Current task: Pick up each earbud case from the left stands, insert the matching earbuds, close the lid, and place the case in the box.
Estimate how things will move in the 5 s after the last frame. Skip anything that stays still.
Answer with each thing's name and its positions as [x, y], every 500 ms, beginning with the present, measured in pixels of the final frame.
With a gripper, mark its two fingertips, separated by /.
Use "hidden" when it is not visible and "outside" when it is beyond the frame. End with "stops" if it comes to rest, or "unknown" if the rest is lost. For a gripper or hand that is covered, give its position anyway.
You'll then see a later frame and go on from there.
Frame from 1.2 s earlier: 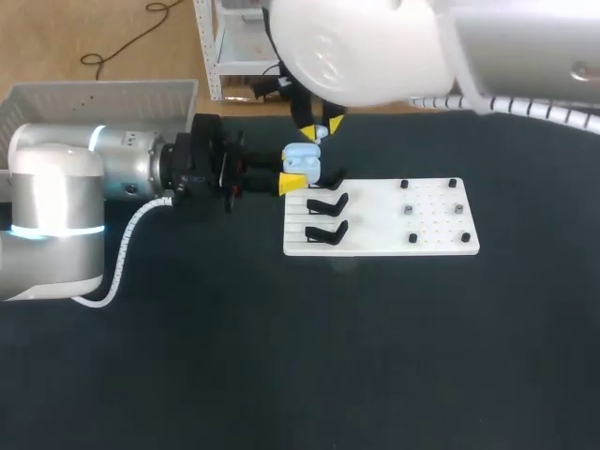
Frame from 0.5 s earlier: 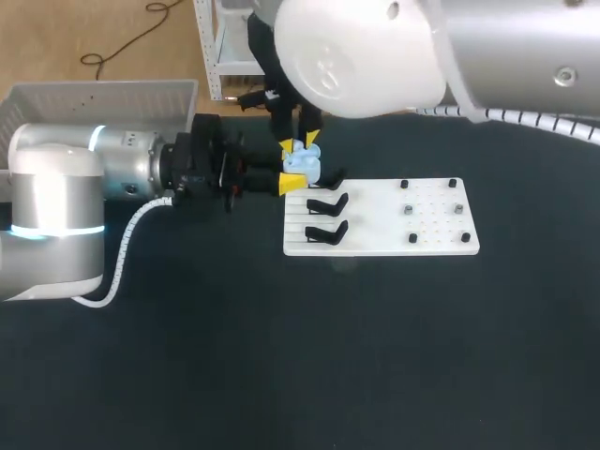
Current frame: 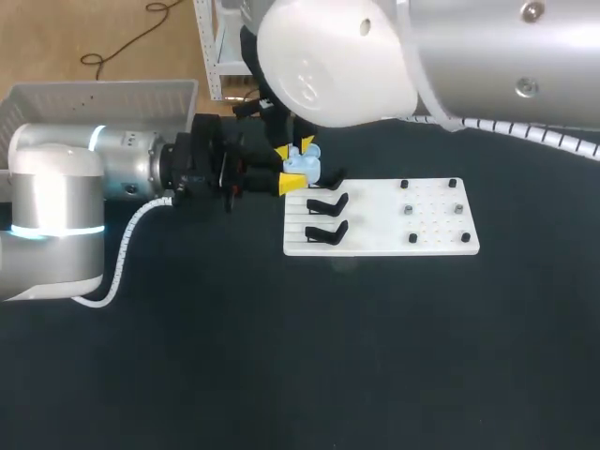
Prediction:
robot's right gripper: [288, 155]/[298, 151] [290, 151]/[300, 146] [288, 153]/[298, 147] [291, 156]/[300, 151] [290, 155]/[300, 150] [290, 156]/[299, 151] [288, 158]/[301, 151] [283, 129]/[338, 111] [309, 127]/[367, 121] [307, 142]/[365, 137] [308, 147]/[366, 140]

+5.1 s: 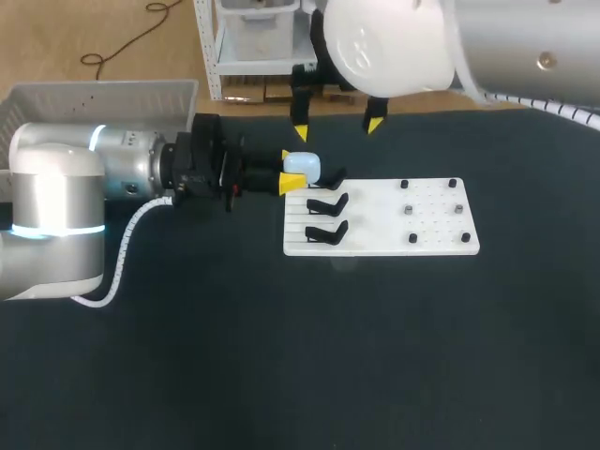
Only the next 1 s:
light blue earbud case: [302, 169] [284, 141] [267, 114]
robot's left gripper: [306, 165]/[305, 177] [304, 159]/[303, 171] [288, 127]/[289, 137]
robot's right gripper: [308, 138]/[366, 131] [327, 112]/[388, 101] [351, 127]/[413, 114]

